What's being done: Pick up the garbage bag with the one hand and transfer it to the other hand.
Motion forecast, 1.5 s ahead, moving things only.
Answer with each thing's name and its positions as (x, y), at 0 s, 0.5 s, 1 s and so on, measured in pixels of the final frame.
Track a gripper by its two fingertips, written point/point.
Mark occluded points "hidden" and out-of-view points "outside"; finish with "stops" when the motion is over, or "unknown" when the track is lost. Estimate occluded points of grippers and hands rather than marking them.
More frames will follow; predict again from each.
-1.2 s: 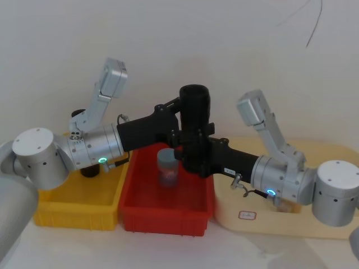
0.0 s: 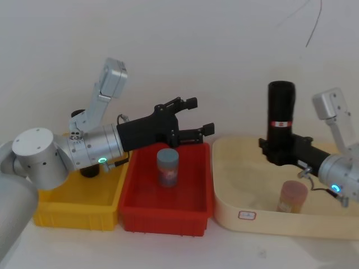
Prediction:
black garbage bag roll: (280, 123) (296, 129) (282, 162) (277, 172)
robot's right gripper: (259, 141)/(273, 134) (281, 138)/(295, 133) (281, 140)/(307, 130) (281, 140)/(310, 129)

